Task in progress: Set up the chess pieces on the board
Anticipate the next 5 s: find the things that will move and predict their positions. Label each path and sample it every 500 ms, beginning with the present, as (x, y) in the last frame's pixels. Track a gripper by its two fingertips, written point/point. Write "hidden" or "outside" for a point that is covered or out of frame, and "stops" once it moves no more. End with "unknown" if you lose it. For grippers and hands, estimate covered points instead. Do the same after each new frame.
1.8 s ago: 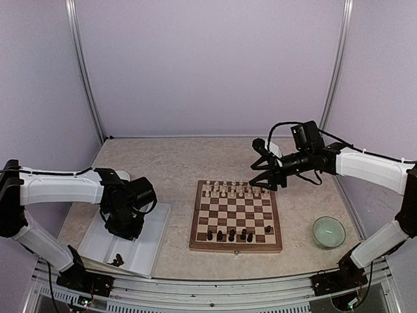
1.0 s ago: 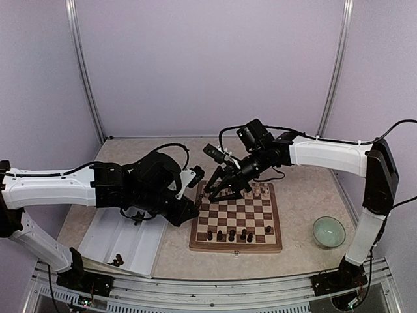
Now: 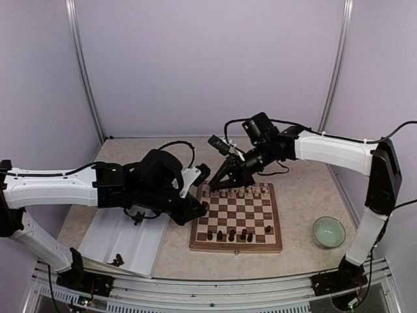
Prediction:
dark chess pawn: (212, 190) (254, 219) (255, 226) (257, 227) stops
dark chess rook: (205, 206) (199, 205) (199, 205) (199, 205) (199, 205) (207, 210) (217, 215) (219, 222) (222, 212) (233, 179) (235, 173)
robot's left gripper: (203, 211)/(204, 213) (197, 210)/(198, 211) (197, 210)/(198, 211) (196, 210)/(198, 211) (197, 210)/(198, 211) (205, 216)/(206, 217) (217, 219)/(218, 220) (220, 227)/(221, 227) (217, 218)/(220, 218) (199, 161)/(210, 170) (224, 168)/(237, 177)
robot's right gripper: (212, 187)/(212, 186) (253, 218)/(252, 216) (254, 226)/(253, 224) (256, 228)/(256, 227) (257, 232)/(256, 227) (245, 199)/(243, 185) (227, 220)/(222, 205) (224, 223)/(220, 214) (225, 217)/(224, 213) (237, 178)/(237, 176) (237, 179)/(236, 178)

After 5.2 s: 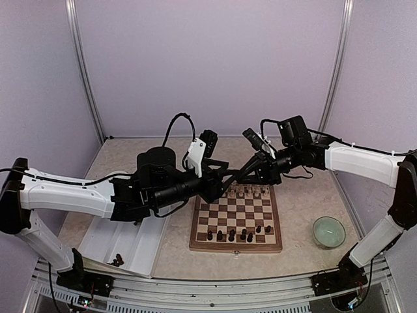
dark chess rook: (235, 173) (235, 175) (224, 182) (196, 230) hidden (201, 234) hidden (201, 235) stops
robot's left gripper: (228, 165)/(238, 173) (233, 171)/(238, 174) (219, 174)/(222, 176) (191, 229)/(194, 230) (192, 234)/(196, 236) (199, 231)/(203, 233) (200, 232)/(206, 235) (196, 233)/(206, 239) (143, 212)/(157, 214) (128, 218)/(137, 217) (132, 224)/(143, 225)
robot's right gripper: (237, 180)/(236, 178) (238, 181)/(236, 179) (249, 190)/(245, 179) (255, 194)/(256, 181) (256, 194)/(257, 180) (256, 194)/(256, 181) (255, 195)/(256, 182) (255, 195)/(256, 182) stops

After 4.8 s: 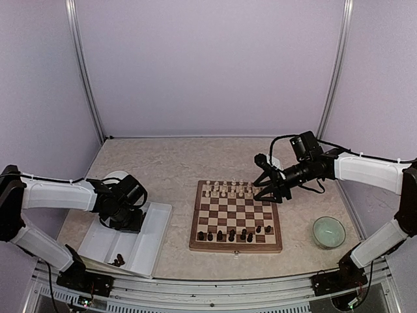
dark chess rook: hidden hidden hidden (152, 204) (164, 211) (172, 212) (171, 211) (176, 197) (217, 190) (253, 222) (272, 239)
dark chess pawn: hidden hidden hidden (151, 212) (162, 219) (170, 220) (171, 218) (168, 217) (165, 213) (161, 208) (159, 205)
dark chess pawn: hidden hidden hidden (150, 213) (160, 220) (168, 221) (169, 219) (167, 218) (164, 214) (159, 210) (158, 206)
white divided tray: (126, 235) (130, 234) (132, 235) stops
robot's left gripper: (130, 226)/(141, 227) (139, 220)/(147, 221) (147, 222)/(149, 223) (144, 214)/(146, 214) (155, 223)/(157, 223) (164, 224)/(166, 225) (165, 222)/(167, 222) (165, 220)/(166, 221) (161, 216)/(163, 216) (155, 209)/(157, 210) (155, 208)/(157, 209)
robot's right gripper: (255, 198)/(255, 185) (255, 201)/(254, 188) (254, 201)/(253, 189) (241, 204)/(239, 192) (188, 201)/(186, 193) (178, 207)/(177, 202) (173, 211)/(173, 210) (175, 197)/(175, 196) (222, 186)/(222, 184) (267, 232)/(267, 229) (272, 236)/(271, 234)

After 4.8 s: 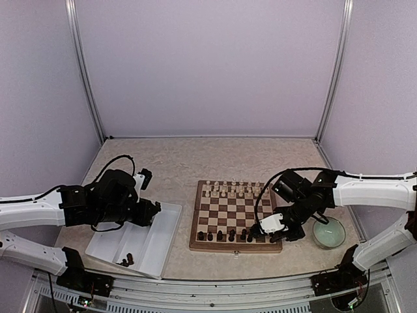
dark chess pawn: (158, 206) (160, 204) (163, 202) (170, 185) (181, 159) (194, 166) (203, 172) (202, 170) (202, 169) (209, 159) (224, 160)
dark chess pawn: (157, 207) (159, 205) (161, 203) (169, 187) (181, 162) (194, 169) (201, 175) (201, 173) (200, 173) (189, 167) (175, 163)
robot's left gripper: (154, 209)/(156, 210) (155, 209)/(157, 209) (156, 209)/(158, 209) (172, 181)/(174, 181) (180, 164)/(181, 165) (192, 172)/(194, 172) (201, 180)/(203, 180) (199, 177)/(201, 177) (200, 176)/(201, 177) (195, 169)/(197, 169) (173, 169)/(174, 169)
robot's right gripper: (273, 239)/(272, 237) (271, 237)/(271, 234) (274, 243)/(270, 232) (234, 189)/(235, 178) (215, 174)/(210, 174) (208, 174)/(201, 177) (208, 173)/(202, 175) (208, 174)/(203, 176) (208, 174)/(206, 175) (214, 165)/(213, 165) (238, 168)/(238, 167)

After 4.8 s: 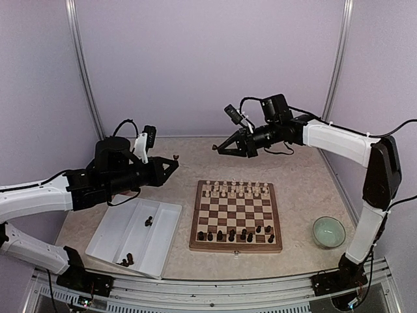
dark chess pawn: (216, 148) (233, 174) (249, 201) (259, 218) (258, 219) (250, 219) (249, 226) (250, 229) stops
dark chess pawn: (176, 159) (175, 167) (173, 174) (173, 179) (175, 180) (176, 181) (177, 182) (177, 182) (177, 184) hidden hidden
robot's left gripper: (175, 164)/(177, 164) (173, 173)/(174, 173) (171, 180)/(172, 180) (171, 183)/(173, 183) (173, 185)/(174, 185) (175, 186)/(176, 186) (175, 186)/(177, 187) (175, 187)/(177, 187) (175, 189)/(177, 189) (189, 200)/(191, 201) (211, 217)/(212, 217)
robot's right gripper: (219, 152)/(219, 151) (257, 194)/(257, 192) (263, 214)/(262, 212) (264, 220)/(262, 215) (261, 218)/(261, 216) (253, 218)/(252, 216) (252, 225)/(251, 223) (253, 229)/(252, 227) (252, 231)/(250, 225) (246, 205)/(243, 195) (226, 208)/(220, 194)

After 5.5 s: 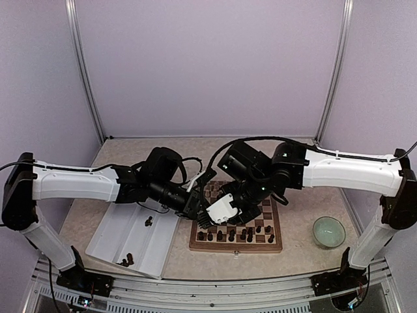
dark chess pawn: hidden hidden (234, 173) (234, 174) (235, 173) (233, 197) (235, 211) (239, 220) (241, 226) (242, 229) (242, 230)
robot's left gripper: (217, 218)/(218, 218) (212, 210)/(217, 211) (212, 165)/(222, 169) (230, 171)/(236, 174) (235, 170)/(237, 171) (225, 193)/(227, 194) (241, 210)/(242, 212) (240, 220)/(241, 221) (241, 224)/(242, 226) (242, 226)/(243, 227) (241, 226)/(243, 229)
robot's right gripper: (225, 221)/(218, 211) (223, 209)/(222, 205) (233, 180)/(233, 177) (234, 180)/(233, 178) (237, 182)/(235, 176) (263, 168)/(262, 159) stops

